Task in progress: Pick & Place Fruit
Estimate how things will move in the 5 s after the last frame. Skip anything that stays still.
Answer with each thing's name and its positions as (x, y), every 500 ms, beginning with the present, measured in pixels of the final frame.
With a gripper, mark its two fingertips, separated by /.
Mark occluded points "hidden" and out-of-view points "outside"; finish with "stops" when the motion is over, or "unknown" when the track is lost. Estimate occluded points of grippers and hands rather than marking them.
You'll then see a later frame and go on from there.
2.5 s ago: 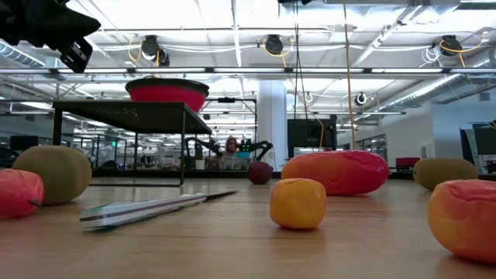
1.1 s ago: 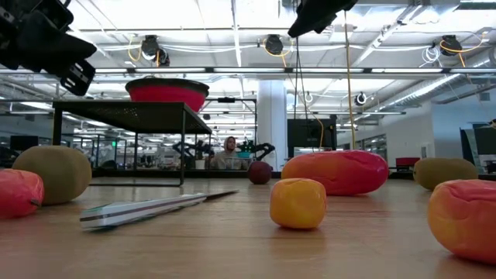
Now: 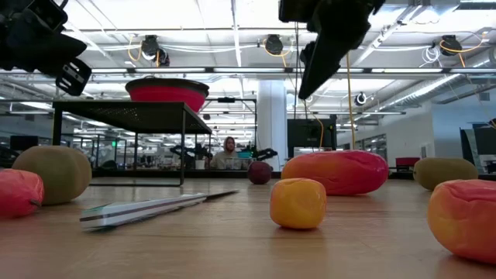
red-orange mango: (335, 173) (335, 173) (335, 173) (334, 173) (333, 173) (333, 173) (301, 121) (284, 35) (286, 2) (285, 0) hidden
robot's right gripper: (312, 80)/(304, 96) (323, 101)/(313, 116) (331, 119)/(322, 130) (331, 150)/(324, 158) (336, 167)/(330, 174) (335, 168)/(330, 173) (297, 114)/(297, 128) (274, 8)/(278, 34) outside/(287, 12) outside outside

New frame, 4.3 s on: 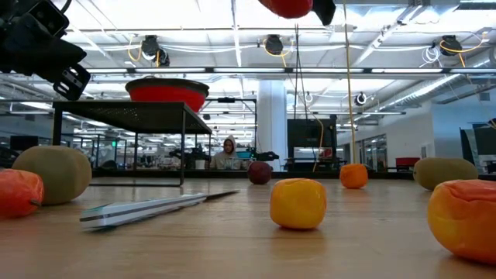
red-orange mango: (285, 0) hidden hidden hidden hidden hidden hidden (282, 15) (277, 38) (267, 52) (239, 30)
robot's right gripper: outside/(280, 2) outside outside outside outside outside outside outside/(283, 6) (278, 53)/(281, 42) (268, 62)/(270, 47) (237, 29)/(243, 33)

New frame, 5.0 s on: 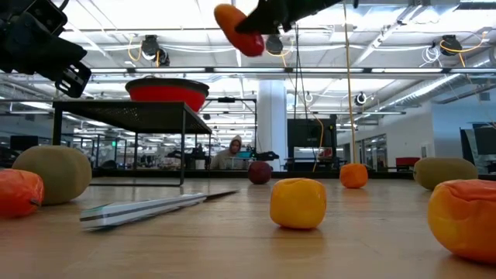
red-orange mango: (239, 30) (236, 0) (223, 2) (211, 4) (198, 6) (195, 5) (190, 11) stops
robot's left gripper: (80, 51)/(78, 49) (80, 51)/(78, 49) (80, 51)/(78, 50) (81, 51)/(78, 49) outside outside outside outside outside outside (163, 8)/outside
robot's right gripper: (237, 29)/(243, 33) outside/(239, 3) outside outside/(203, 11) (198, 2)/(203, 17) outside/(199, 11) (188, 9)/(196, 17) stops

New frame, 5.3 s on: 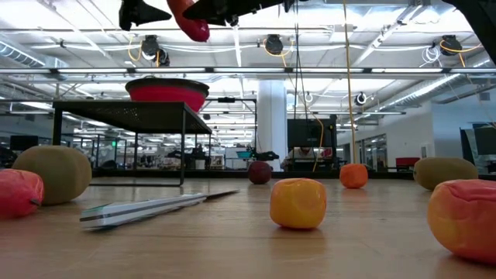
red-orange mango: (188, 13) (186, 12) (185, 13) (182, 22) (178, 32) (175, 36) (173, 45) (171, 54) (171, 61) (174, 66) (177, 71)
robot's left gripper: (173, 14)/outside (180, 15)/outside (182, 9)/outside (179, 16)/(186, 4) (175, 26)/(182, 15) (171, 31)/(179, 20) (170, 41)/(177, 30) (168, 53)/(175, 41) (165, 60)/(172, 48) (170, 69)/(177, 57) (174, 72)/(184, 62)
robot's right gripper: (186, 12)/(194, 18) (184, 9)/(191, 15) (184, 10)/(191, 16) (190, 27)/(199, 32) (194, 33)/(204, 35) (202, 46)/(209, 47) (206, 41)/(209, 43) (212, 21)/(212, 21) (230, 19)/(230, 19) (273, 10)/(273, 10) (307, 6)/(307, 6)

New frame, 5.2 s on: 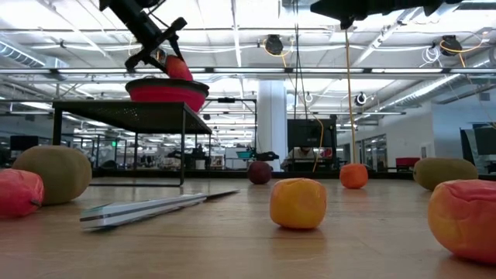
red-orange mango: (178, 73) (174, 81) (174, 87) hidden hidden hidden hidden hidden hidden hidden hidden
robot's left gripper: (176, 75)/(186, 66) (169, 85)/(180, 77) (170, 92)/(183, 84) (170, 92)/(183, 84) (173, 100)/(186, 91) (175, 99)/(192, 87) (174, 84)/(191, 68) (173, 30)/(181, 13) (170, 5)/outside outside outside
robot's right gripper: (311, 9)/(311, 9) (311, 15)/(311, 15) (311, 16)/(311, 16) (311, 16)/(311, 16) (311, 15)/(311, 15) (311, 15)/(311, 15) (311, 15)/(311, 15) (311, 15)/(311, 15) (311, 15)/(311, 15) (313, 22)/(313, 22) (319, 38)/(319, 38)

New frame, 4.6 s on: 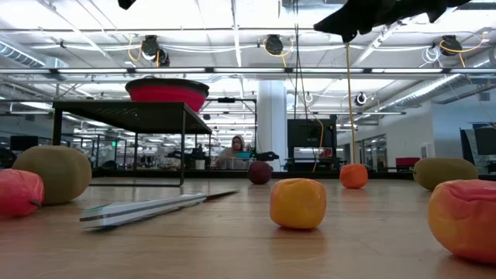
robot's left gripper: outside outside outside outside (105, 10)/(104, 9) stops
robot's right gripper: (314, 27)/(314, 27) (320, 36)/(320, 36) (322, 31)/(322, 31) (327, 13)/(327, 13) (345, 16)/(345, 16) (399, 59)/(399, 59) (423, 79)/(415, 83) (432, 99)/(414, 105) (450, 128)/(425, 130) (458, 162)/(431, 159) (469, 184)/(439, 177)

